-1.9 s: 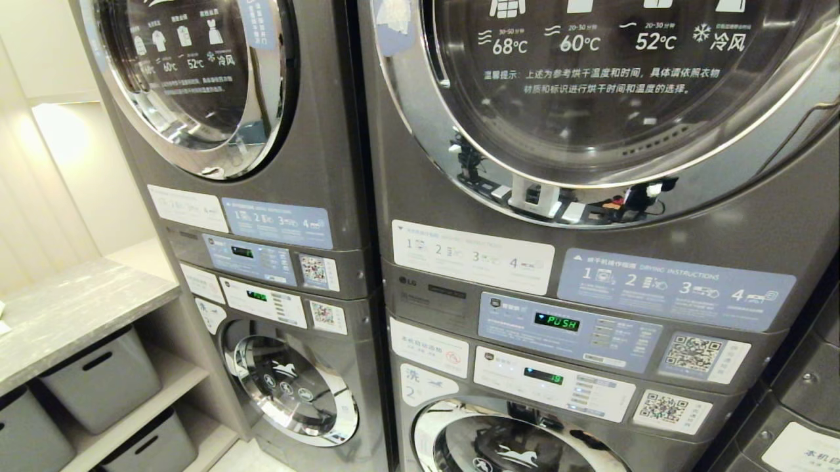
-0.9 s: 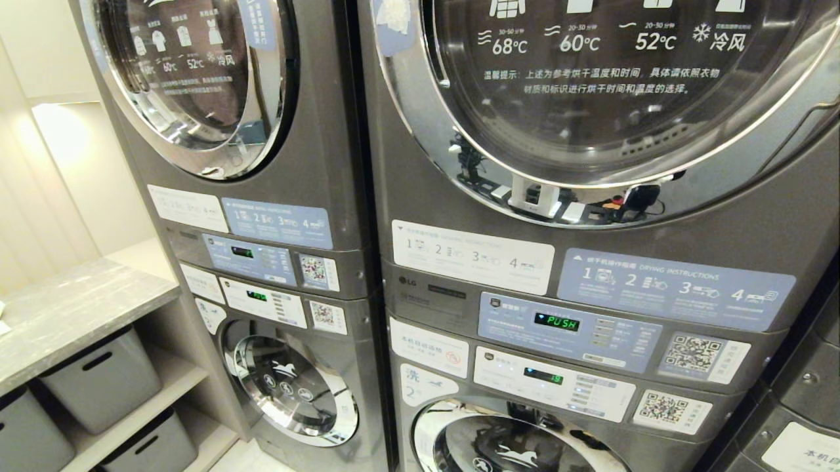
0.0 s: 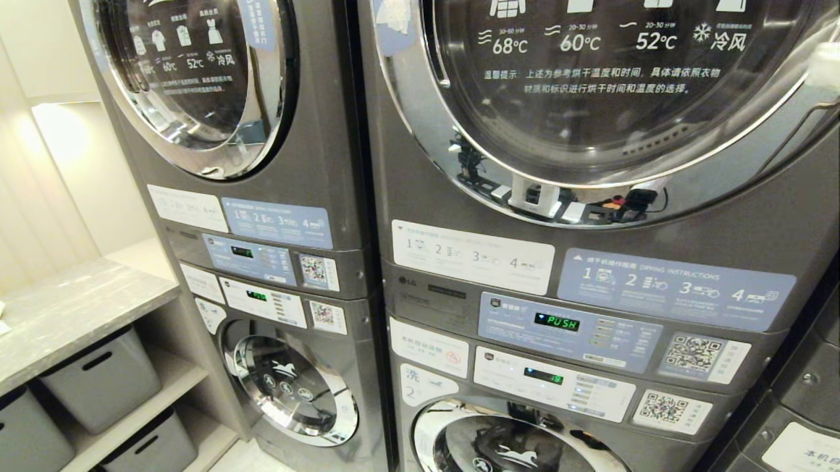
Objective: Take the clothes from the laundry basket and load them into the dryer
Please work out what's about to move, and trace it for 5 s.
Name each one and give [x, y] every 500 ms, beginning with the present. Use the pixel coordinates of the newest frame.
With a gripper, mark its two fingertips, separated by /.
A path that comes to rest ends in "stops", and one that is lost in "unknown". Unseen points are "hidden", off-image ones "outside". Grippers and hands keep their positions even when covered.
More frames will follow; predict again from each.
robot's right gripper: [796, 42]/[796, 38] outside outside [348, 19]/[429, 13] [353, 41]/[431, 31] [369, 50]/[443, 40] [360, 67]/[430, 52] [347, 68]/[416, 48] [332, 40]/[404, 17] outside outside

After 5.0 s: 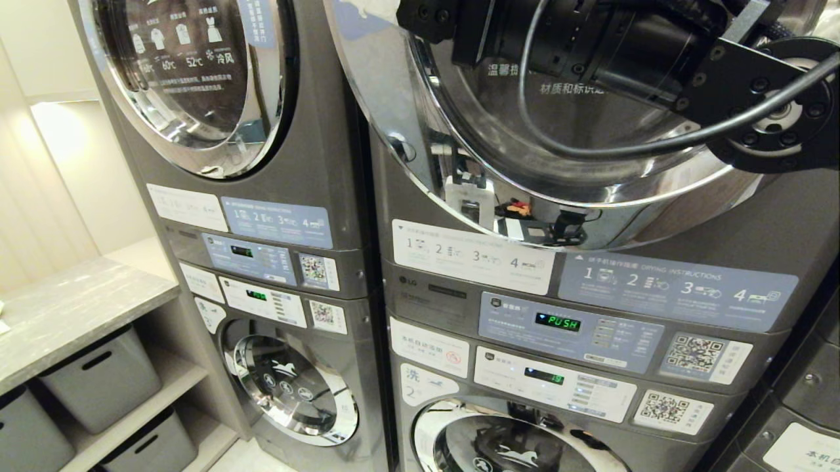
round glass dryer door: [587, 73] [584, 77] [582, 81] [581, 87] stops
robot's right gripper: outside outside outside outside outside [776, 107]/outside [752, 238]/[832, 248] [739, 399]/[825, 383] [770, 450]/outside [833, 469]/outside outside

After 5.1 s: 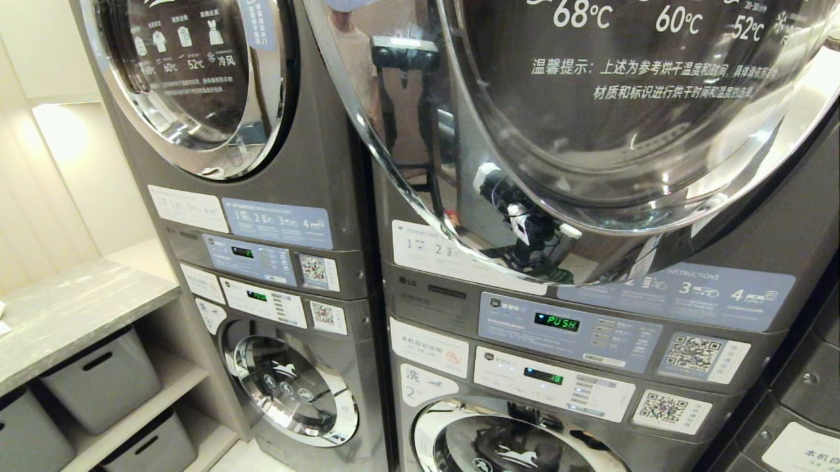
round glass dryer door: [580, 90] [573, 91] [470, 94] [291, 101] [326, 86] [353, 75] [365, 71] [365, 71] [365, 71] [366, 71] [395, 78]
robot's left gripper: outside outside outside outside outside outside outside [51, 131]/[53, 131] [152, 82]/[154, 81] [223, 63]/[225, 63] [289, 41]/[291, 41]

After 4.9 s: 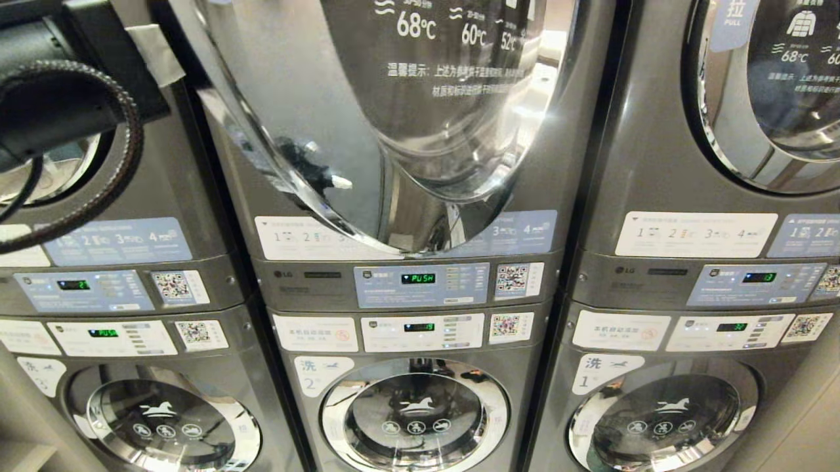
round glass dryer door: [385, 76] [474, 90] [696, 105] [734, 111] [727, 103] [721, 100] stops
robot's left gripper: [280, 40]/[282, 41] [393, 75]/[396, 76] [588, 46]/[594, 47] [658, 85]/[664, 86] [403, 146]/[405, 147] [148, 330]/[150, 332] outside outside outside outside outside

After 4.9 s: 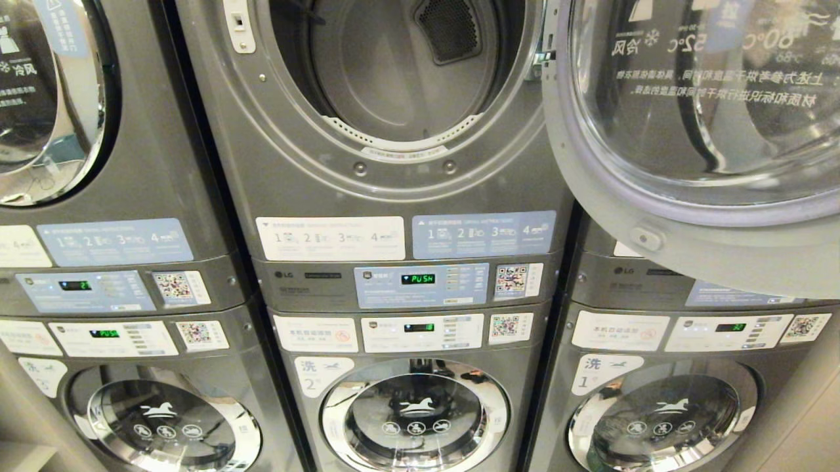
round glass dryer door: [721, 100] [721, 100] [721, 100] [709, 101] [690, 104] [634, 103] [564, 100] [533, 98] [519, 94] [510, 86] [500, 76]

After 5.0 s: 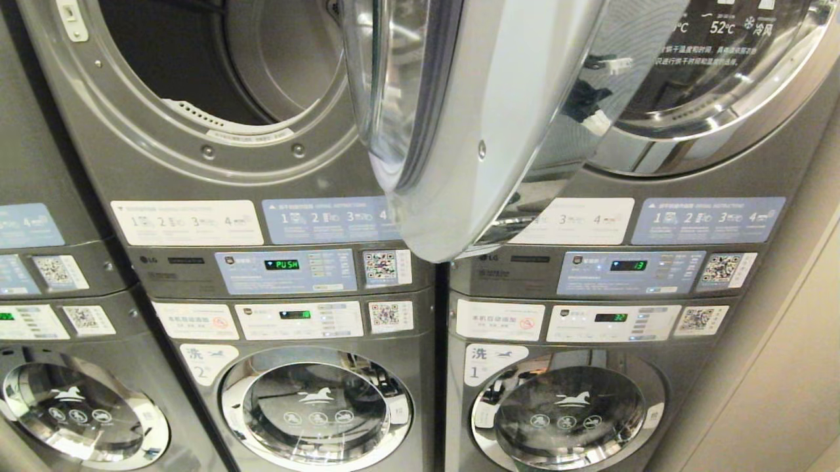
round glass dryer door: [500, 76] [486, 64] [473, 46] [455, 29] [433, 14] [402, 4] hidden hidden hidden hidden hidden

